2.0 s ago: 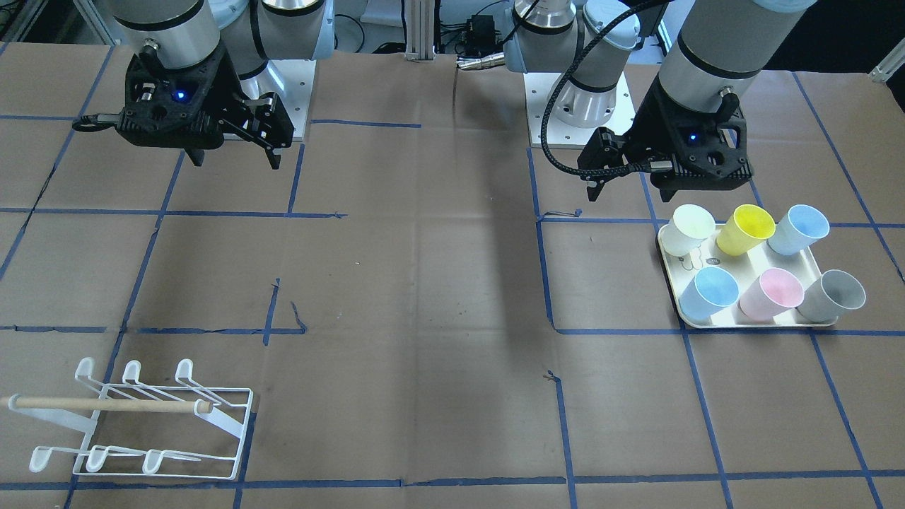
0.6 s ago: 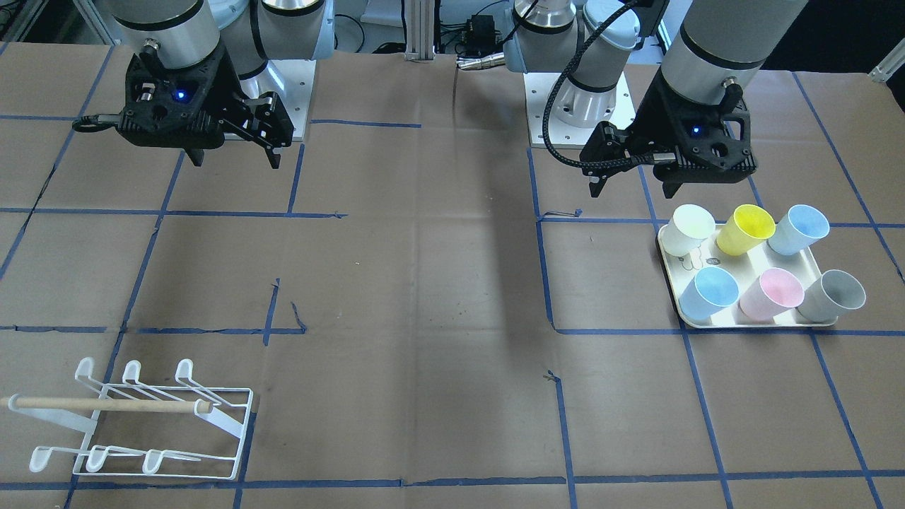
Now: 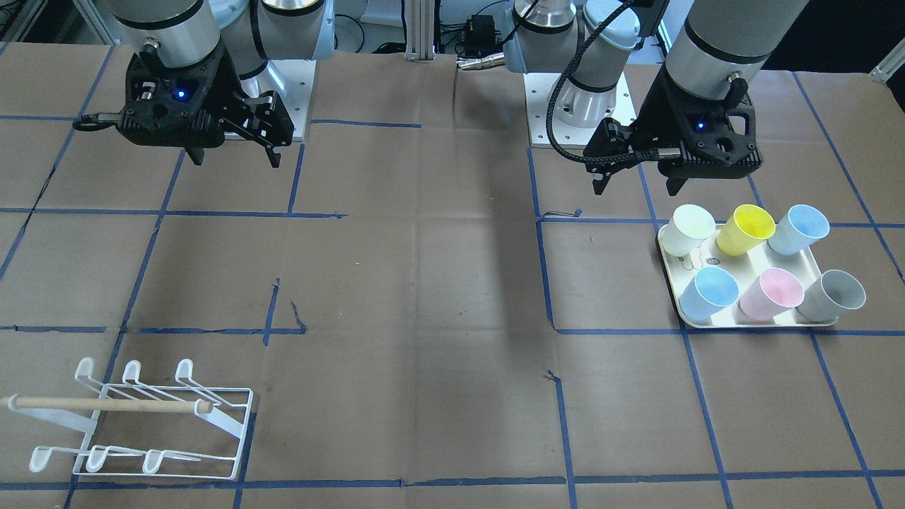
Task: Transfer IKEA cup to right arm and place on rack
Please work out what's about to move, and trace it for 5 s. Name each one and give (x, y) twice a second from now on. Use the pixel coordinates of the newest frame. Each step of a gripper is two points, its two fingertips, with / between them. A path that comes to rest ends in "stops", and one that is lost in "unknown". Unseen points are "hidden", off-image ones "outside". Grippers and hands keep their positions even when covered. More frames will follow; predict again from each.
light blue cup: (708, 293) (708, 293) (708, 293) (708, 293) (708, 293) (708, 293) (708, 293) (708, 293) (708, 294) (718, 294) (758, 285)
robot's left gripper: (666, 192)/(599, 191) (669, 201)/(603, 200) (732, 209)/(669, 212) (788, 220)/(726, 224) (784, 267)/(726, 270) (749, 291)/(696, 291) (722, 285)/(674, 283) (720, 274)/(675, 274) (714, 278)/(673, 278) (701, 288)/(691, 289) (722, 292)/(721, 292)
robot's right gripper: (275, 161)/(205, 159) (275, 162)/(206, 159) (275, 162)/(206, 160) (276, 163)/(206, 161) (275, 163)/(205, 161) (274, 169)/(203, 166) (283, 167)/(214, 167) (290, 175)/(224, 171) (325, 194)/(267, 181) (370, 217)/(318, 214) (412, 196)/(373, 205)

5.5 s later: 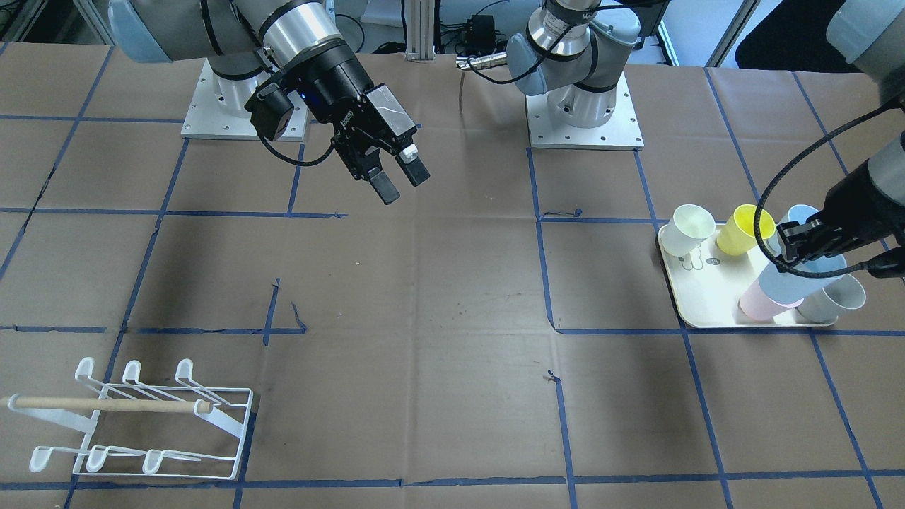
light blue cup: (799, 277) (759, 329) (710, 355) (641, 321) (572, 288) (516, 261) (484, 247) (474, 246) (463, 245) stops
robot's left gripper: (777, 268)/(776, 268) (753, 299)/(752, 298) (696, 353)/(694, 353) (632, 352)/(630, 350) (553, 279)/(552, 277) (501, 233)/(499, 231) (471, 222)/(470, 220) (454, 222)/(453, 220) stops
robot's right gripper: (420, 182)/(394, 199) (405, 187)/(383, 204) (390, 180)/(375, 199) (386, 169)/(377, 191) (388, 174)/(378, 194) (382, 181)/(375, 198) (376, 186)/(373, 199) (388, 182)/(383, 199) (406, 193)/(399, 209) (421, 222)/(411, 233) (428, 240)/(417, 248)

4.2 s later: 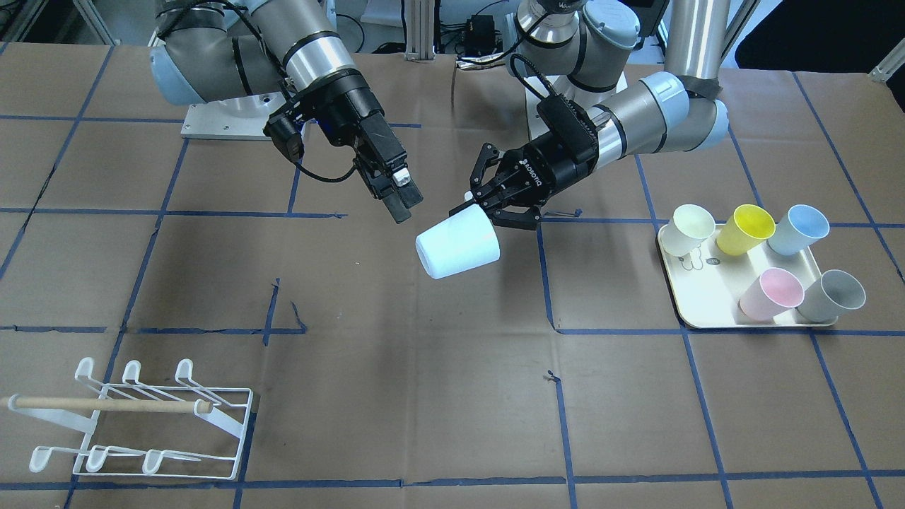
light blue cup: (458, 245) (458, 245) (458, 245) (458, 245) (458, 245) (458, 246) (458, 247) (457, 248) (456, 249) (430, 263) (380, 291)
robot's left gripper: (451, 221)/(450, 220) (451, 221)/(450, 220) (451, 221)/(450, 220) (451, 221)/(450, 220) (451, 222)/(450, 220) (451, 222)/(450, 220) (451, 222)/(450, 220) (457, 229)/(454, 224) (473, 244)/(448, 208) (522, 257)/(478, 205) (598, 284)/(543, 235)
robot's right gripper: (415, 206)/(405, 220) (424, 233)/(413, 242) (436, 241)/(423, 248) (444, 242)/(430, 248) (452, 243)/(436, 249) (455, 244)/(440, 250) (457, 247)/(444, 252) (458, 246)/(445, 251) (457, 246)/(444, 251) (449, 254)/(437, 259) (388, 286)/(380, 292)

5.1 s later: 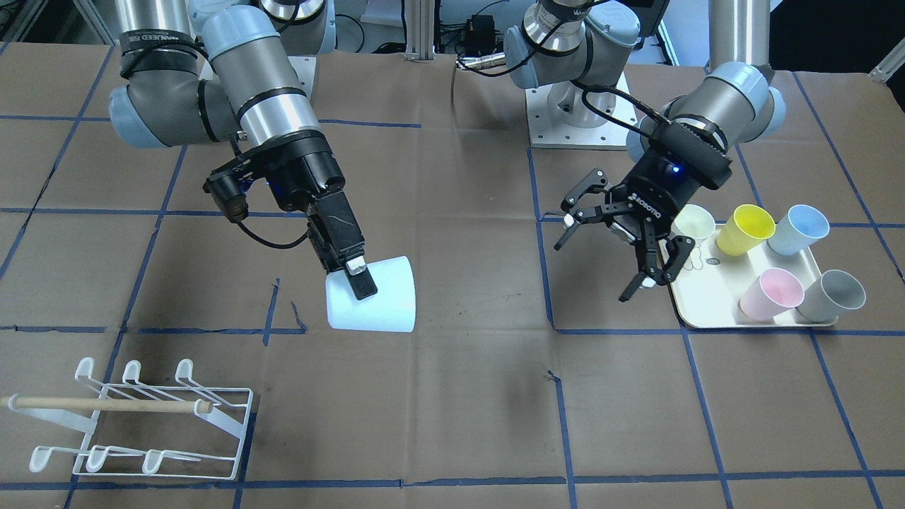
light blue cup: (371, 296) (285, 337) (200, 379) (163, 408) (142, 432) (121, 456) (129, 464) (155, 462) (171, 461) stops
robot's left gripper: (613, 295)/(555, 247) (706, 362)/(634, 333) (709, 369)/(635, 362) (676, 279)/(609, 280) (661, 196)/(597, 198) (672, 160)/(611, 165) (738, 149)/(683, 155) (761, 156)/(709, 158) (735, 194)/(687, 196) (706, 215)/(662, 216) (694, 216)/(651, 217)
robot's right gripper: (373, 292)/(365, 298) (303, 318)/(275, 332) (228, 361)/(178, 370) (150, 441)/(90, 447) (120, 476)/(59, 481) (143, 462)/(85, 465) (164, 453)/(109, 456) (175, 446)/(101, 451) (170, 442)/(93, 447) (172, 395)/(86, 405) (250, 309)/(193, 322)

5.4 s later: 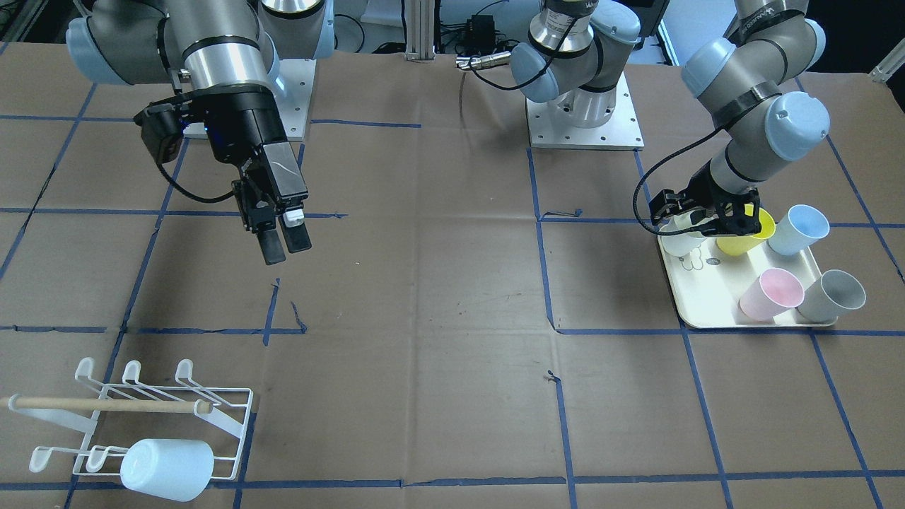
white cup: (687, 230) (704, 233) (721, 235) (759, 234) (802, 235) (802, 310) (754, 333) (679, 326) (604, 318) (538, 299) (497, 283)
robot's left gripper: (689, 219)/(654, 220) (680, 220)/(672, 221) (701, 223)/(700, 223) (754, 203)/(752, 203) (783, 217)/(781, 217) (781, 291)/(780, 290) (761, 313)/(759, 311) (671, 301)/(670, 299) (590, 287)/(589, 285) (529, 271)/(528, 269) (485, 252)/(484, 250)
robot's right gripper: (298, 253)/(276, 264) (318, 214)/(306, 225) (319, 211)/(312, 221) (326, 206)/(318, 219) (342, 197)/(336, 217) (345, 200)/(341, 223) (345, 198)/(340, 223) (344, 194)/(340, 221) (342, 189)/(342, 216) (352, 186)/(355, 210) (368, 188)/(369, 211)

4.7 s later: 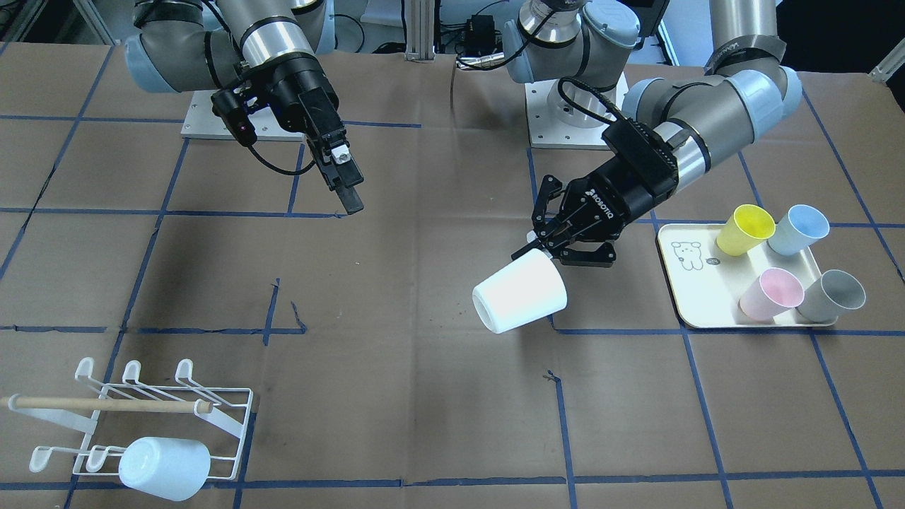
white cup: (519, 293) (486, 279) (471, 274) (458, 271) stops
robot's left gripper: (514, 264)/(512, 263) (477, 248)/(476, 247) (457, 246)/(456, 244) (453, 245)/(452, 244) (452, 245)/(452, 244) (452, 245)/(451, 243) (452, 245)/(452, 243) (452, 244)/(452, 243) (452, 244)/(452, 243) (453, 244)/(452, 242) (457, 250)/(449, 236)
robot's right gripper: (355, 185)/(357, 209) (374, 195)/(374, 216) (392, 218)/(392, 233) (413, 250)/(409, 259) (420, 266)/(416, 273) (446, 275)/(437, 281) (449, 277)/(439, 282) stops

